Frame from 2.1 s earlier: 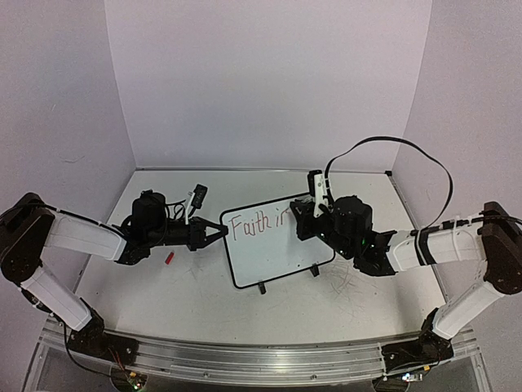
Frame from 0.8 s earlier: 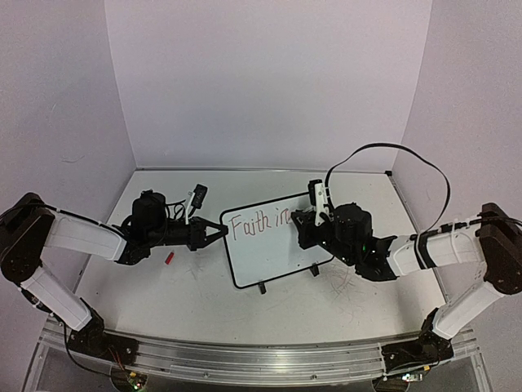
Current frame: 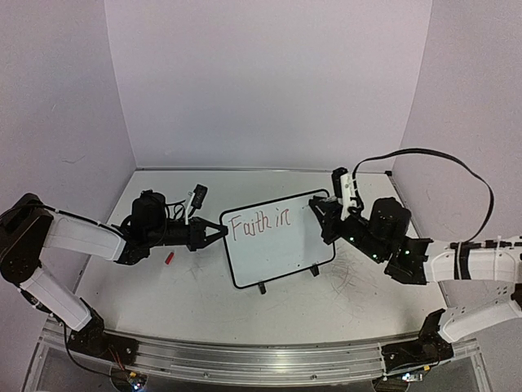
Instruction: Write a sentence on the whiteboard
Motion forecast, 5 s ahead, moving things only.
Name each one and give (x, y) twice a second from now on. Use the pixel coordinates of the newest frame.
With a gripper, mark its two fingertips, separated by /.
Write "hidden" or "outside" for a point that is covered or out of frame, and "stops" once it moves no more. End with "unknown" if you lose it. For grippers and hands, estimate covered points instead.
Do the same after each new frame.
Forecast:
red marker: (323, 200) (289, 220) (254, 241) (241, 246) (242, 248) (244, 251) (244, 247) (244, 245) (247, 250) (250, 257) (250, 261)
robot's right gripper: (311, 201)/(313, 199) (241, 250)/(244, 247) (237, 251)/(240, 248) (234, 247)/(236, 245) (236, 250)/(239, 248) (239, 253)/(242, 250) (238, 246)/(241, 243) (238, 245)/(240, 243) (242, 250)/(244, 248) (244, 259)/(246, 256) (240, 268)/(243, 266)

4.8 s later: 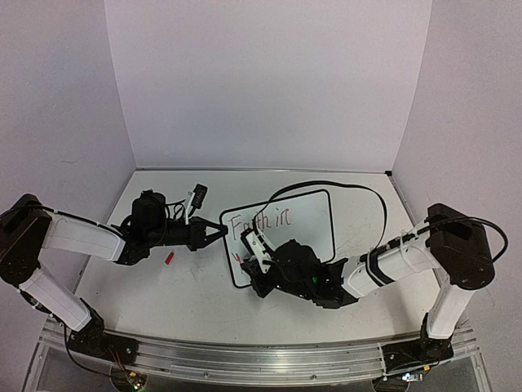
red marker: (250, 262) (250, 258) (250, 244) (247, 244) (248, 246) (250, 247) (250, 247) (250, 243) (251, 243) stops
robot's right gripper: (243, 264)/(246, 262) (242, 263)/(244, 261) (243, 246)/(245, 244) (240, 245)/(243, 242) (241, 246)/(244, 244) (245, 249)/(247, 247) (245, 248)/(248, 246) (244, 245)/(247, 243) (241, 242)/(244, 240) (251, 241)/(254, 239) (247, 241)/(250, 239)

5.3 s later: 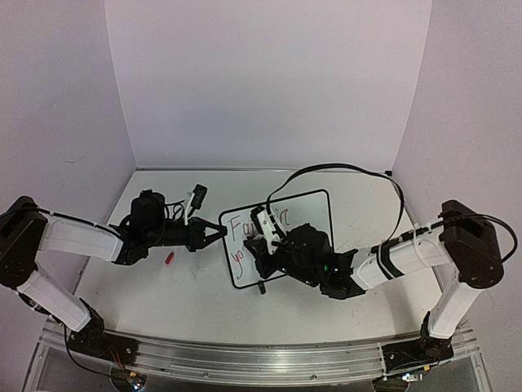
robot's right gripper: (245, 242)/(248, 240) (245, 242)/(247, 240) (247, 246)/(249, 244) (247, 248)/(250, 246) (249, 248)/(251, 246) (249, 246)/(252, 244) (248, 240)/(251, 238) (248, 240)/(251, 238) (250, 245)/(253, 243) (257, 241)/(260, 239) (252, 241)/(254, 239)

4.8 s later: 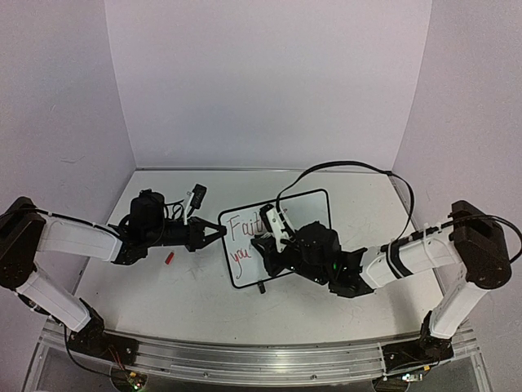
red marker: (262, 238) (258, 236) (258, 237) (261, 243) (261, 243) (260, 242) (264, 239) (281, 236) (270, 234) stops
robot's right gripper: (253, 240)/(256, 238) (250, 239)/(252, 237) (251, 239)/(254, 237) (254, 246)/(256, 244) (254, 246)/(256, 244) (253, 244)/(255, 243) (252, 241)/(255, 239) (273, 237)/(275, 235) (258, 236)/(261, 234) stops

